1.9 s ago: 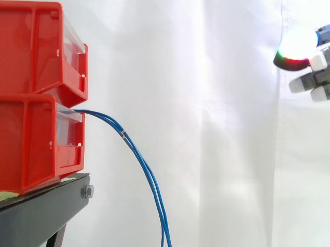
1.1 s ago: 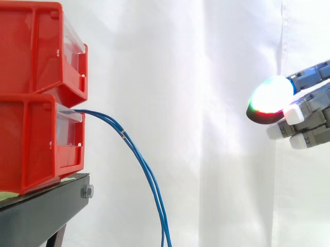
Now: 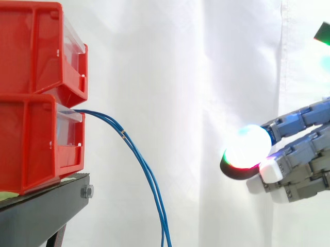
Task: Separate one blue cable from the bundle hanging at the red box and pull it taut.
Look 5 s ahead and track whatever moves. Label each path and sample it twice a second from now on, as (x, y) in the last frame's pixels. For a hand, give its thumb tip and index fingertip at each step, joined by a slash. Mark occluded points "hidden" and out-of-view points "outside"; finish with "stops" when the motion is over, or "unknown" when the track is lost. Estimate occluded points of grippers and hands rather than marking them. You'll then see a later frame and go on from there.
thin blue cable: (139, 156) (139, 156) (139, 156) (139, 156) (139, 156) (135, 159) (137, 158) (161, 145) (185, 132) (191, 127) (191, 128)
thin blue cable: (141, 157) (141, 157) (141, 157) (141, 157) (141, 157) (139, 157) (140, 157) (165, 144) (189, 132) (195, 128) (194, 129)
thin blue cable: (139, 158) (139, 158) (139, 158) (139, 158) (139, 158) (139, 158) (139, 158) (163, 146) (187, 133) (194, 129) (193, 130)
five-fingered robot hand: (316, 58)/(236, 152) (255, 114)/(187, 196) (221, 128)/(154, 203) (199, 131)/(133, 203) (200, 120)/(130, 193) (179, 147)/(109, 223) (176, 140)/(106, 213) (178, 115)/(120, 170) (179, 90)/(134, 126) (185, 93)/(144, 119) (185, 89)/(150, 123)

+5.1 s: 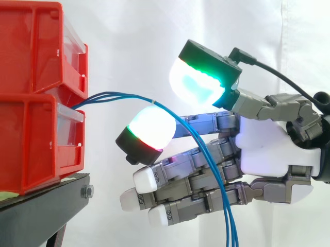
thin blue cable: (193, 129) (192, 127) (196, 128) (195, 128) (194, 130) (193, 130) (194, 129) (194, 131) (192, 134) stops
thin blue cable: (192, 130) (190, 128) (195, 129) (194, 130) (193, 131) (192, 131) (193, 130) (193, 132) (191, 135) stops
five-fingered robot hand: (183, 84)/(150, 125) (183, 104)/(157, 122) (194, 109)/(164, 125) (187, 107)/(166, 128) (188, 114)/(167, 131) (187, 105)/(165, 131) (194, 125)/(169, 131) (182, 102)/(169, 133) (184, 113)/(171, 138) (192, 118)/(173, 142) (185, 119)/(174, 143)

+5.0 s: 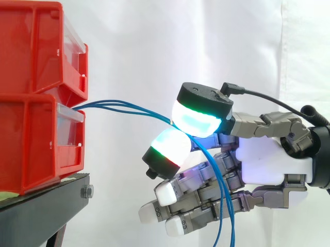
thin blue cable: (188, 134) (191, 133) (188, 132) (188, 132) (189, 132) (200, 130) (214, 127) (223, 127) (219, 126) (214, 120) (210, 118)
thin blue cable: (190, 136) (192, 134) (189, 133) (189, 133) (190, 132) (197, 127) (206, 121) (211, 118) (208, 119) stops
thin blue cable: (190, 136) (192, 135) (188, 133) (189, 133) (189, 133) (196, 128) (205, 121) (210, 119) (208, 119) (209, 116) (209, 115)
five-fingered robot hand: (185, 119)/(174, 143) (196, 136)/(177, 141) (184, 114)/(173, 139) (182, 109)/(174, 140) (181, 103)/(175, 140) (186, 100)/(181, 134) (192, 98)/(188, 127) (198, 100)/(195, 125) (205, 104)/(194, 125) (203, 100)/(192, 122) (198, 96)/(190, 122)

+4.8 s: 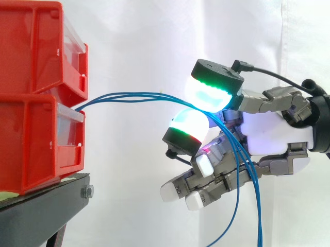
thin blue cable: (211, 117) (208, 119) (209, 122) (207, 122) (204, 121) (214, 132) (213, 130) (215, 111) (219, 108) (222, 111) (225, 113)
thin blue cable: (209, 115) (206, 118) (206, 119) (204, 120) (202, 121) (203, 121) (202, 122) (209, 109) (197, 114) (178, 124) (164, 131)
thin blue cable: (210, 114) (207, 117) (207, 118) (207, 119) (206, 121) (207, 121) (207, 121) (214, 108) (216, 104) stops
five-fingered robot hand: (196, 94)/(191, 120) (200, 100)/(189, 123) (195, 100)/(188, 124) (200, 106)/(189, 124) (199, 99)/(188, 124) (196, 100)/(188, 125) (205, 111)/(189, 125) (200, 83)/(191, 111) (200, 77)/(191, 107) (202, 79)/(191, 107) (203, 80)/(191, 106)

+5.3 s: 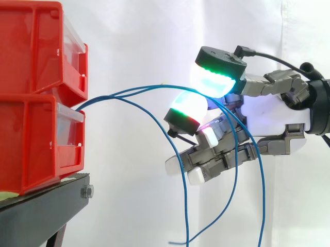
thin blue cable: (226, 114) (216, 104) (214, 101) (215, 103) (215, 101) (218, 102) (222, 109) (221, 114) (210, 122) (199, 134) (196, 141)
thin blue cable: (163, 130) (162, 132) (161, 133) (160, 134) (154, 137) (154, 138) (153, 138) (153, 139) (152, 141) (150, 143) (148, 144)
thin blue cable: (214, 101) (212, 102) (213, 100) (205, 111) (157, 151) (155, 151) (154, 152) (153, 153) (151, 154) (148, 155) (147, 155)
five-fingered robot hand: (201, 81)/(191, 103) (209, 87)/(190, 103) (200, 72)/(190, 103) (203, 84)/(190, 104) (211, 89)/(190, 103) (200, 78)/(191, 103) (197, 81)/(192, 104) (200, 89)/(196, 112) (200, 105)/(197, 128) (198, 122)/(196, 145) (199, 130)/(197, 153)

